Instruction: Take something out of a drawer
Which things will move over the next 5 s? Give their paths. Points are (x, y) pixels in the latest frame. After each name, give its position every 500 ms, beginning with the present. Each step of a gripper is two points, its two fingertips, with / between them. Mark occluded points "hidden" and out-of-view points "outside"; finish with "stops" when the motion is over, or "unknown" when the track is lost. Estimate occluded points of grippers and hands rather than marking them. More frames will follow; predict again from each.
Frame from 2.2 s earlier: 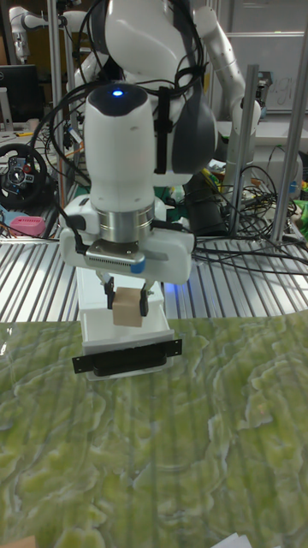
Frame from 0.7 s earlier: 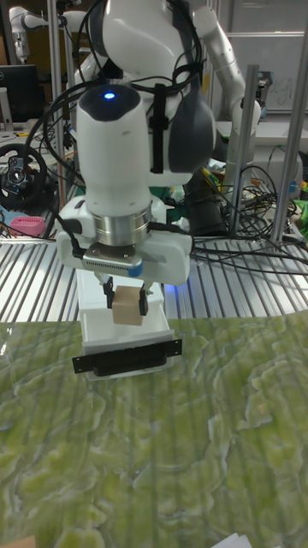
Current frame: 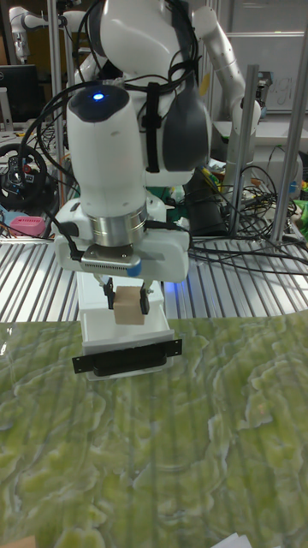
wooden cube: (129, 305) (132, 319) (134, 332) (137, 346) (142, 357) (147, 369) (151, 382) (154, 395) (157, 405) (159, 415) (158, 429)
robot gripper: (111, 308)/(145, 314) (113, 322)/(148, 328) (116, 336)/(151, 343) (118, 350)/(154, 357) (123, 361)/(159, 369) (128, 373)/(165, 381) (132, 387)/(170, 396) (135, 400)/(173, 408) (138, 410)/(175, 418) (140, 421)/(177, 428) (140, 435)/(176, 443)

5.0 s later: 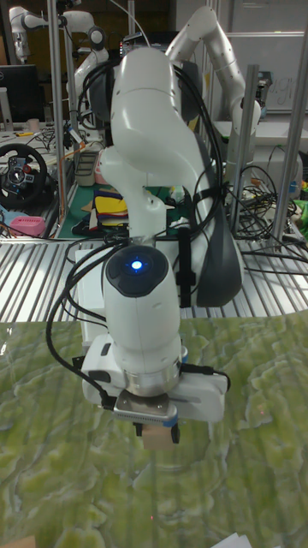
wooden cube: (158, 429) (159, 436) (160, 439) (162, 443) (164, 449) (166, 453) stops
robot gripper: (140, 435)/(176, 443) (141, 441)/(177, 448) (142, 444)/(178, 451) (144, 447)/(179, 454) (140, 447)/(185, 456) (136, 445)/(189, 455) (135, 438)/(189, 449) (133, 426)/(188, 438) (131, 414)/(187, 426) (128, 398)/(185, 410) (125, 381)/(182, 392)

